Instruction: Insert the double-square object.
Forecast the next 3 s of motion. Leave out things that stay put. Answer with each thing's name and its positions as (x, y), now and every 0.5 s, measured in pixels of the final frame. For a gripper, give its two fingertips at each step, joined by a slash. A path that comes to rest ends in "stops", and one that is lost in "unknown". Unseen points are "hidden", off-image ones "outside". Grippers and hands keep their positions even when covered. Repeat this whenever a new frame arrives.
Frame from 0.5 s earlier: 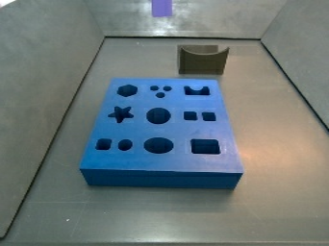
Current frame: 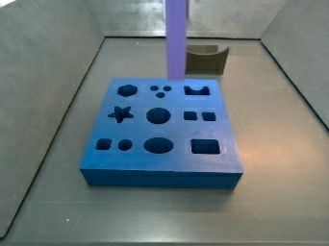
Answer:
purple double-square peg: (176, 37) (182, 54) (188, 71) (193, 85) (196, 89) (205, 101) (211, 111)
blue board with shaped holes: (162, 132) (162, 132) (162, 132) (162, 132) (162, 132) (166, 136) (172, 136)
robot gripper: (187, 20)/(166, 20) (196, 41)/(172, 39) (204, 63)/(178, 59) (211, 82)/(185, 76) (211, 90)/(194, 82) (217, 106)/(206, 96) (222, 118)/(213, 106)

